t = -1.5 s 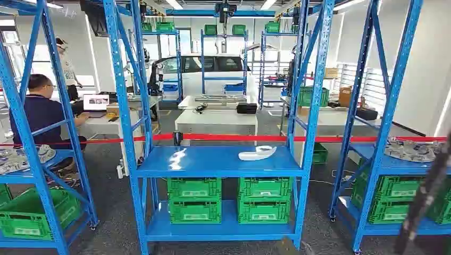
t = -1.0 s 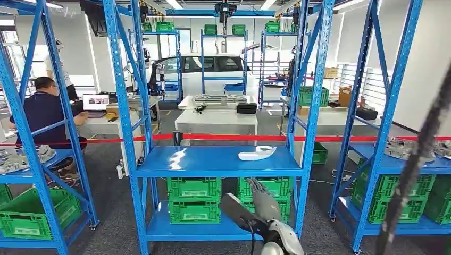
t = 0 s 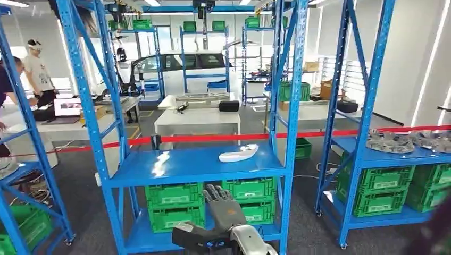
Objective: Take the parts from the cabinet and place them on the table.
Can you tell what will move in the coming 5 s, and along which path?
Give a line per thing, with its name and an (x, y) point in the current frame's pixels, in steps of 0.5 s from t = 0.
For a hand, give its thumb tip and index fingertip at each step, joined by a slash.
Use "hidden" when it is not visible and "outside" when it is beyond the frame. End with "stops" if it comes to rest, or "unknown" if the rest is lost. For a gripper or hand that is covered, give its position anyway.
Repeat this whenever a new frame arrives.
white curved plastic part: (239, 154) (247, 169) (256, 185) (273, 207) (268, 217) (276, 226) (277, 231) (275, 235) (270, 239) (266, 243) (266, 245)
right robot hand: (205, 211)/(204, 190) (203, 218)/(201, 197) (202, 225)/(199, 203) (194, 217)/(190, 195) (210, 230)/(207, 208) (247, 239)/(246, 216) (260, 244)/(261, 222) (268, 249)/(270, 228) (260, 246)/(262, 224) (253, 244)/(253, 220) (243, 241)/(242, 215)

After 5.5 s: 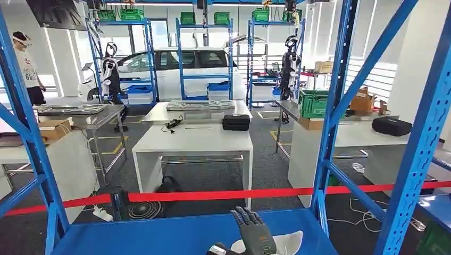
white curved plastic part: (267, 246) (268, 246) (269, 246) (270, 248) (270, 250) (270, 252) (270, 252) (272, 254) (274, 254) stops
right robot hand: (234, 237)/(232, 211) (240, 248)/(238, 228) (243, 254)/(242, 239) (243, 254)/(242, 240) (243, 254)/(242, 239) (242, 254)/(241, 239) (241, 254)/(240, 239) (240, 254)/(238, 240) (241, 254)/(239, 243) (240, 254)/(238, 244) (241, 254)/(239, 250)

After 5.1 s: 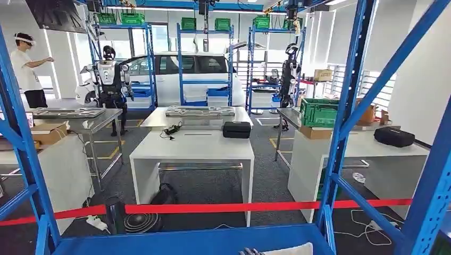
white curved plastic part: (276, 254) (275, 254) (273, 253) (274, 253) (277, 254) (272, 254) (268, 252) (265, 235) (263, 223) (259, 213) (249, 217)
right robot hand: (242, 254)/(240, 251) outside outside outside outside outside (244, 253)/(249, 248) (237, 240)/(239, 229) (234, 230)/(237, 222) (229, 224)/(233, 215) (223, 232)/(227, 224)

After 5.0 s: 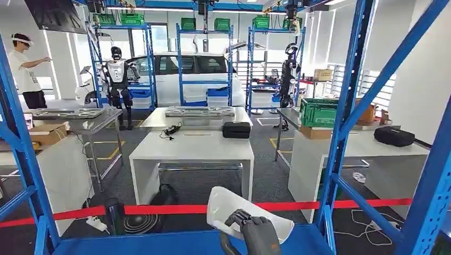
white curved plastic part: (249, 217) (240, 226) (239, 237) (225, 242) (206, 237) (213, 234) (219, 231) (227, 232) (230, 233) (231, 235) (230, 240)
right robot hand: (223, 232)/(227, 224) (216, 249)/(218, 240) (215, 254)/(215, 250) (202, 254)/(203, 254) (186, 254)/(184, 252) (192, 253)/(189, 248) (198, 252)/(194, 244) (204, 253)/(201, 246) (206, 254)/(203, 247) (208, 254)/(204, 249) (206, 254)/(202, 252)

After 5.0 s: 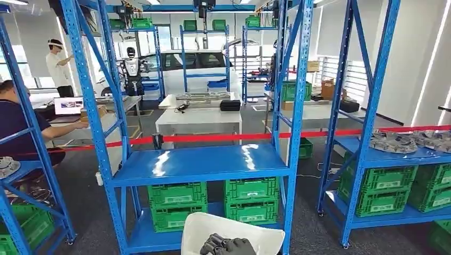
white curved plastic part: (230, 240) (229, 240) (228, 241) (225, 241) (221, 240) (225, 245) (218, 244) (218, 247) (219, 247) (220, 245) (216, 244)
right robot hand: (206, 254)/(202, 252) (204, 254)/(201, 253) (203, 254)/(200, 254) (201, 254)/(198, 254) (198, 254)/(195, 254) (201, 254)/(198, 254) (194, 254)/(191, 254) stops

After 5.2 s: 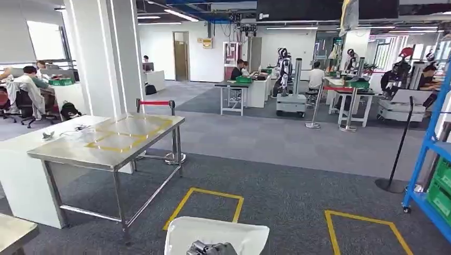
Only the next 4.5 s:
white curved plastic part: (215, 243) (220, 244) (218, 245) (218, 247) (218, 248) (218, 247) (220, 244) (221, 241) (223, 239) (225, 238)
right robot hand: (191, 254)/(188, 254) (195, 254)/(192, 254) (195, 254)/(192, 254) (195, 254)/(192, 254) (195, 254)/(192, 254) (195, 254)/(192, 254) (195, 254)/(192, 254) (196, 254)/(193, 253) (199, 254)/(195, 252) (202, 254)/(198, 251)

